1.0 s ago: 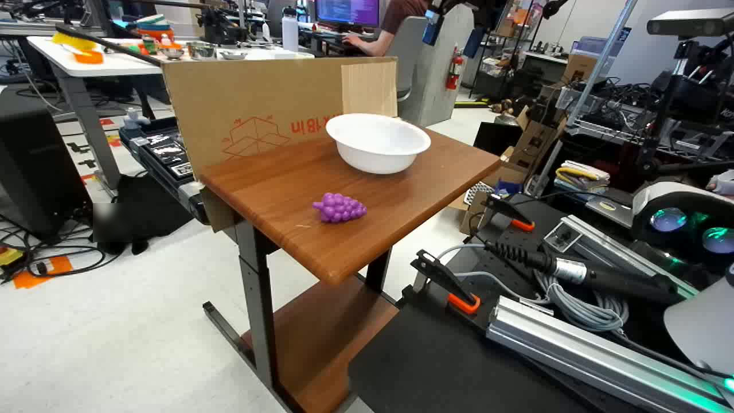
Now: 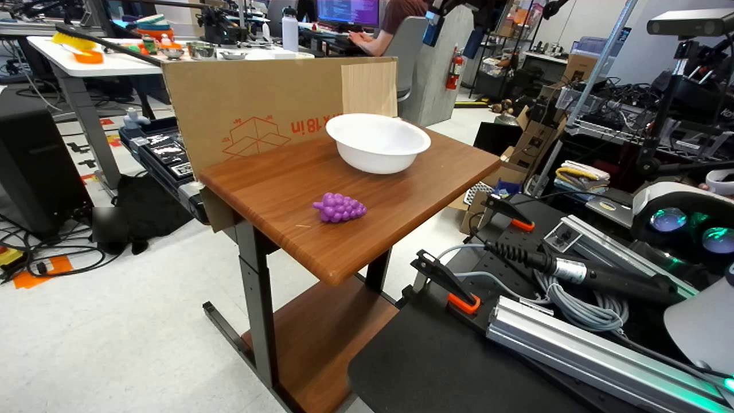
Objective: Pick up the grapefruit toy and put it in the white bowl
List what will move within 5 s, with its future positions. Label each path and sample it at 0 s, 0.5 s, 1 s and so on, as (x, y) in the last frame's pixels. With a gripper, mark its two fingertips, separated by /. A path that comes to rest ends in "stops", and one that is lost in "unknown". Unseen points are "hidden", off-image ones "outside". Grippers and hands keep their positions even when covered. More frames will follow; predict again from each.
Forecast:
gripper: (467, 56)/(431, 46) (440, 42)/(410, 36) (388, 55)/(368, 56) (366, 70)/(352, 73) (373, 94)/(372, 102) (367, 148)/(374, 167) (360, 182)/(365, 206) (339, 184)/(342, 209) (329, 192)/(327, 216) (328, 211)/(327, 226) (327, 197)/(324, 209)

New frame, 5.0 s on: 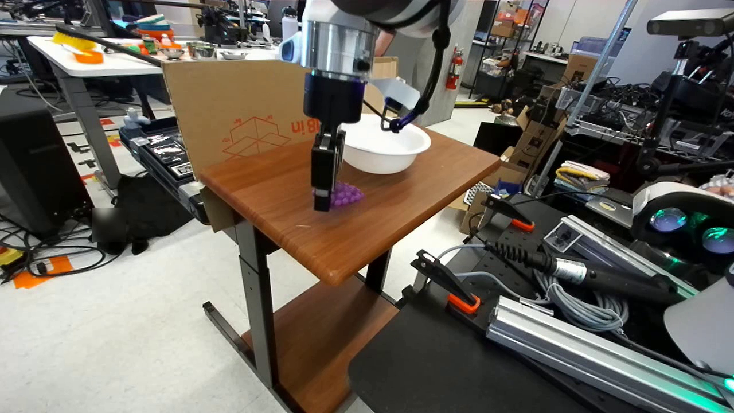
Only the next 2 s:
purple toy grapes: (338, 195) (340, 84) (366, 61) (356, 111) (347, 125)
gripper: (327, 197)/(324, 209) (321, 85)/(309, 84) (361, 65)/(346, 59) (352, 121)/(336, 117) (347, 128)/(328, 123)

